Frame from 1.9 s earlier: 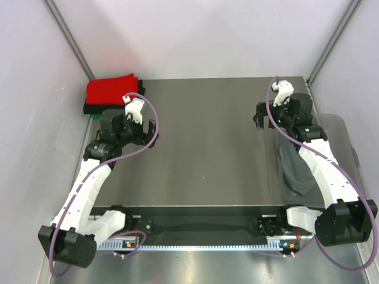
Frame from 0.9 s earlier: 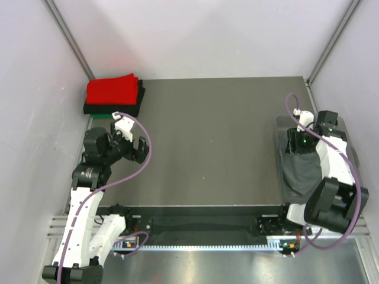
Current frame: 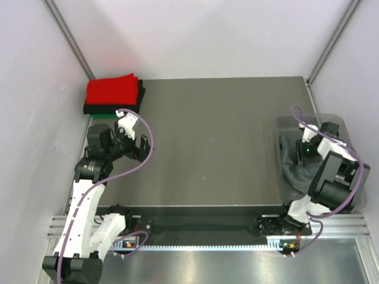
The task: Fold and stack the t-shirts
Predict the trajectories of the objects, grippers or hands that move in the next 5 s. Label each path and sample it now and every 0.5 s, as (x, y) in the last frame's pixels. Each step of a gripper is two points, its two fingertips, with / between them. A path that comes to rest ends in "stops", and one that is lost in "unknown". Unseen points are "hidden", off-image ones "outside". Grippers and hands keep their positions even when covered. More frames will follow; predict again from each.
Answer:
grey t-shirt: (303, 162) (322, 138) (274, 102) (238, 113) (218, 114) (202, 115) (198, 131) (198, 136) (198, 136) (200, 128) (212, 124)
robot's left gripper: (138, 138)/(153, 147) (137, 138)/(153, 146) (128, 135)/(147, 140) (128, 133)/(146, 138) (130, 134)/(148, 139) (130, 134)/(148, 138) (129, 134)/(147, 138) (129, 134)/(147, 139) (130, 135)/(147, 140) (128, 134)/(146, 140) (133, 134)/(149, 139)
robot's right gripper: (298, 164)/(303, 163) (316, 145)/(316, 145) (294, 80)/(294, 80) (231, 114)/(232, 114) (214, 109)/(214, 108) (199, 88)/(206, 64) (201, 142)/(203, 132) (196, 135)/(199, 127) (198, 133)/(199, 129) (201, 114)/(201, 114) (220, 110)/(220, 110)

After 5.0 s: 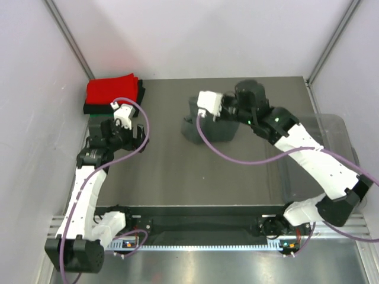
grey t-shirt: (211, 123) (214, 138) (215, 140) (215, 142) (216, 142) (216, 143) (216, 143) (216, 143) (216, 143) (214, 142) (204, 139)
robot's left gripper: (132, 135)/(148, 139) (163, 119)/(175, 126) (182, 115)/(192, 122) (202, 114)/(210, 122) (201, 112)/(208, 119) (196, 113)/(203, 121) (199, 113)/(206, 121) (201, 115)/(207, 123) (203, 119)/(206, 122) (197, 119)/(197, 119) (131, 82)/(131, 82)
robot's right gripper: (217, 104)/(217, 104) (253, 145)/(253, 145) (256, 152)/(256, 152) (255, 155)/(255, 155) (255, 156)/(255, 156) (254, 157)/(254, 157) (255, 156)/(255, 156) (255, 156)/(255, 156) (256, 156)/(256, 156) (256, 156)/(256, 156) (257, 107)/(257, 107)

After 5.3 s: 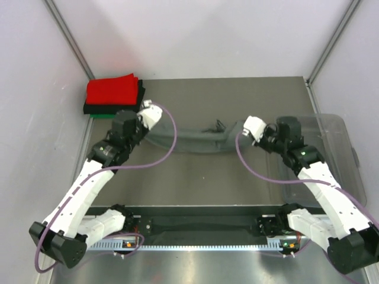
grey t-shirt: (198, 138) (195, 149) (191, 153) (191, 153) (191, 153) (191, 153) (191, 153) (191, 152) (194, 149) (202, 144) (198, 148)
robot's left gripper: (137, 126)/(137, 126) (140, 170)/(142, 172) (137, 163)/(140, 166) (137, 164)/(140, 167) (136, 164)/(140, 167) (136, 164)/(140, 167) (136, 164)/(140, 167) (136, 164)/(140, 167) (137, 160)/(141, 163) (140, 149)/(144, 152) (139, 149)/(144, 152)
robot's right gripper: (259, 137)/(259, 136) (255, 165)/(257, 158) (234, 135)/(236, 130) (242, 133)/(246, 127) (223, 122)/(226, 119) (220, 121)/(222, 119) (221, 124)/(224, 122) (222, 127)/(222, 127) (231, 103)/(231, 103) (233, 102)/(233, 102) (211, 134)/(212, 130)

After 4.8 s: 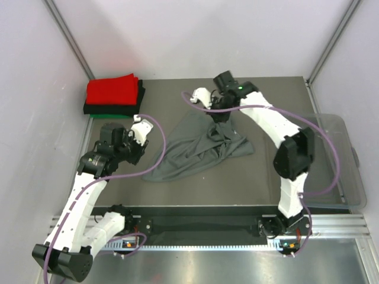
robot's left gripper: (140, 149)/(144, 152) (139, 149)/(143, 152) (138, 150)/(143, 153) (138, 152)/(142, 155) (138, 152)/(142, 155) (137, 152)/(142, 154) (138, 152)/(142, 154) (152, 125)/(158, 128) (179, 105)/(184, 107) (186, 106)/(190, 109) (194, 111)/(194, 111)
robot's right gripper: (216, 121)/(216, 121) (221, 145)/(223, 133) (232, 142)/(235, 139) (230, 139)/(231, 138) (230, 141)/(232, 141) (229, 141)/(231, 141) (229, 141)/(229, 141) (237, 129)/(237, 129) (244, 123)/(244, 123) stops

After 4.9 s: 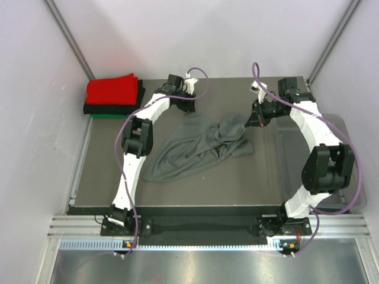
grey t-shirt: (201, 147) (201, 147) (203, 135) (203, 132) (199, 147) (196, 169) (205, 164) (206, 154) (206, 143) (205, 141) (205, 145)
robot's left gripper: (192, 110)/(195, 111) (186, 115)/(186, 115) (145, 75)/(145, 75) (115, 94)/(115, 94) (68, 137)/(68, 137) (78, 107)/(78, 107) (135, 122)/(135, 122) (146, 107)/(146, 107) (149, 96)/(149, 96) (152, 98)/(152, 98) (149, 109)/(149, 109)
robot's right gripper: (245, 126)/(245, 126) (253, 113)/(253, 113) (264, 89)/(264, 89) (290, 80)/(290, 80) (317, 126)/(317, 126) (332, 75)/(332, 75) (271, 92)/(271, 92) (247, 91)/(247, 91) (247, 81)/(247, 81) (249, 93)/(249, 93) (254, 100)/(254, 100)

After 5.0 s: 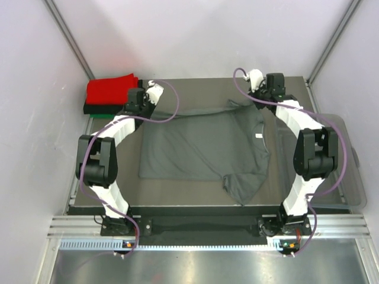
robot's left gripper: (149, 110)/(149, 110) (149, 105)/(149, 105) (152, 105)/(152, 105) (147, 107)/(147, 107) (150, 118)/(150, 118) (148, 122)/(148, 122) (146, 125)/(146, 125) (143, 114)/(145, 115) (149, 120)/(149, 120) (150, 125)/(150, 125) (148, 125)/(149, 125)
robot's right gripper: (254, 101)/(254, 101) (256, 104)/(256, 104) (257, 108)/(257, 108) (258, 120)/(258, 120) (257, 129)/(257, 129) (257, 134)/(257, 134) (255, 137)/(255, 137) (251, 138)/(254, 135) (237, 129)/(239, 128) (225, 135)/(226, 134) (229, 134)/(231, 132)

